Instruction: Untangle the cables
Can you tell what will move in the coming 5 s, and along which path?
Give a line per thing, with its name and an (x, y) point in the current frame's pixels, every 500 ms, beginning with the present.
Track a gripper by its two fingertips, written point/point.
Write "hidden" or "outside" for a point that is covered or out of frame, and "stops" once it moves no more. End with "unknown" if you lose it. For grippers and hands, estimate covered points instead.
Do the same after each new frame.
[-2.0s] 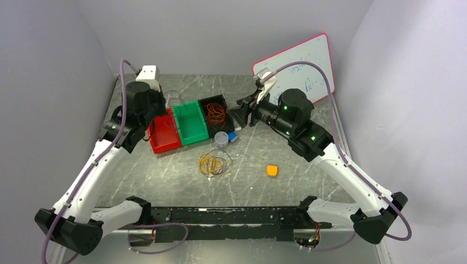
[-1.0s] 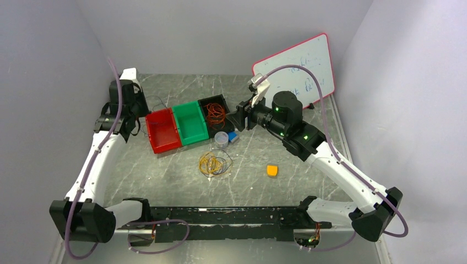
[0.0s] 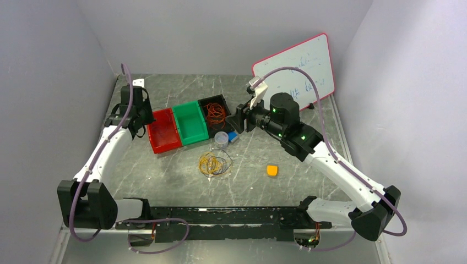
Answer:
thin purple cable: (153, 124) (159, 131) (161, 133) (161, 133) (161, 133) (161, 133) (161, 133) (161, 133) (161, 133) hidden hidden
thin purple cable: (220, 162) (220, 162) (220, 162) (220, 162) (220, 162) (220, 162) (220, 162) (218, 162) (213, 160) (212, 153) (214, 145)
thin yellow cable: (212, 164) (212, 164) (212, 164) (212, 164) (212, 164) (212, 164) (212, 164) (213, 164) (214, 158) (217, 158) (225, 166)
robot's left gripper: (150, 117)/(150, 117) (150, 126)/(150, 126) (155, 122)/(155, 122) (156, 121)/(161, 121) (158, 117)/(168, 116) (202, 147)/(209, 148) (209, 155)/(215, 157) (213, 159)/(213, 159) (218, 142)/(218, 143) (219, 138)/(219, 138) (222, 130)/(222, 130)
robot's right gripper: (226, 118)/(235, 110) (226, 119)/(236, 111) (226, 123)/(236, 116) (227, 125)/(236, 118) (234, 130)/(246, 127) (232, 151)/(243, 149) (230, 153)/(241, 151) (230, 153)/(241, 151) (228, 150)/(241, 147) (220, 147)/(230, 142) (207, 149)/(216, 143)

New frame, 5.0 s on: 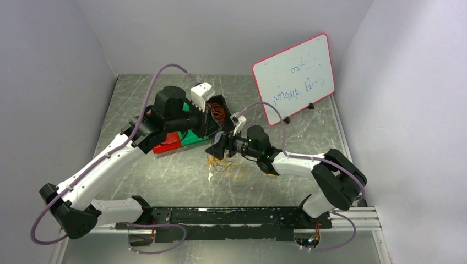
thin purple cable: (215, 144) (212, 121) (207, 108) (191, 87) (179, 80) (158, 77) (162, 88) (162, 88) (153, 94) (160, 97) (154, 89)
thin yellow cable: (225, 167) (226, 175) (226, 176) (227, 176) (229, 174) stops
coiled yellow cable: (218, 164) (217, 176) (217, 175) (217, 175) (219, 171) stops
robot's left gripper: (222, 128)/(222, 128) (213, 95)/(214, 95) (201, 65)/(201, 65) (177, 42)/(177, 42) (158, 29)/(158, 29) (133, 21)/(134, 21) (147, 41)/(148, 41) (145, 53)/(146, 53) (141, 62)/(141, 62) (145, 68)/(145, 68) (134, 50)/(134, 50)
robot's right gripper: (206, 150)/(215, 144) (212, 163)/(222, 159) (219, 166)/(230, 163) (221, 166)/(233, 162) (230, 163)/(240, 161) (234, 162)/(241, 161) (234, 163)/(243, 161) (232, 155)/(245, 152) stops

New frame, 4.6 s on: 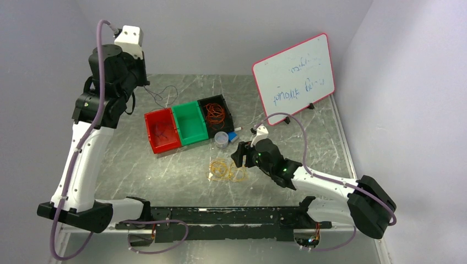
thin purple cable: (161, 96) (152, 86) (143, 75) (134, 64) (155, 98) (153, 117) (151, 127) (156, 128) (162, 127) (163, 131) (162, 132)
robot's left gripper: (144, 65)/(144, 65) (131, 46)/(132, 46) (111, 30)/(111, 30) (99, 11)/(99, 11) (138, 60)/(138, 60) (148, 86)/(149, 86) (149, 98)/(149, 98) (165, 104)/(166, 104) (190, 100)/(190, 100) (174, 110)/(174, 110) (162, 114)/(162, 114)

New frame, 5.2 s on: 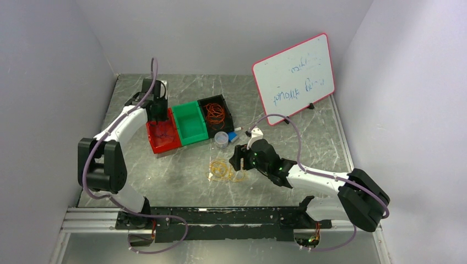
robot's left gripper: (165, 119)/(165, 119) (169, 131)/(169, 131) (165, 128)/(171, 128) (159, 111)/(167, 111) (155, 125)/(161, 125) (153, 128)/(158, 128) (152, 127)/(157, 127) (155, 130)/(155, 130) (159, 128)/(159, 128) (153, 119)/(157, 119) (159, 114)/(168, 114)

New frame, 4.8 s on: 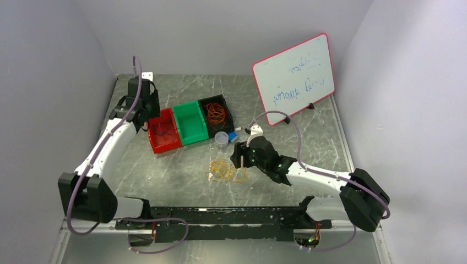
thin yellow cable: (231, 172) (231, 172) (232, 171) (233, 165) (232, 154) (231, 146) (233, 131) (233, 121) (232, 116) (226, 114) (207, 116)
robot's left gripper: (149, 111)/(157, 110) (182, 130)/(192, 130) (197, 137)/(205, 137) (206, 140)/(214, 141) (214, 139)/(222, 141) (219, 138)/(226, 140) (223, 142)/(229, 145) (226, 154)/(232, 156) (222, 159)/(228, 161) (192, 137)/(202, 138) (148, 133)/(161, 129)
robot's right gripper: (231, 157)/(244, 153) (238, 155)/(251, 152) (243, 161)/(247, 160) (242, 150)/(242, 150) (237, 135)/(237, 135) (235, 130)/(235, 130) (236, 111)/(236, 111) (238, 93)/(238, 93) (246, 86)/(247, 86) (237, 90)/(237, 90) (209, 91)/(210, 91)

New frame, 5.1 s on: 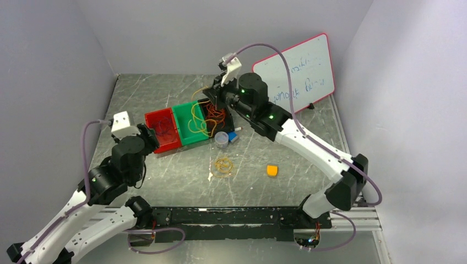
thin yellow cable: (201, 117) (185, 120) (187, 120) (189, 121) (190, 125) stops
robot's left gripper: (140, 133)/(153, 129) (136, 137)/(149, 134) (136, 137)/(149, 134) (138, 136)/(151, 134) (140, 134)/(152, 133) (141, 135)/(154, 133) (142, 134)/(155, 133) (144, 134)/(157, 133) (147, 133)/(160, 133) (183, 138)/(194, 140) (208, 154)/(218, 158)
robot's right gripper: (204, 90)/(204, 90) (187, 93)/(188, 93) (200, 85)/(200, 85) (195, 100)/(195, 100) (188, 110)/(188, 110) (186, 120)/(186, 120) (187, 123)/(187, 123) (186, 123)/(191, 119) (187, 116)/(196, 109) (214, 135)/(224, 130) (232, 156)/(242, 153)

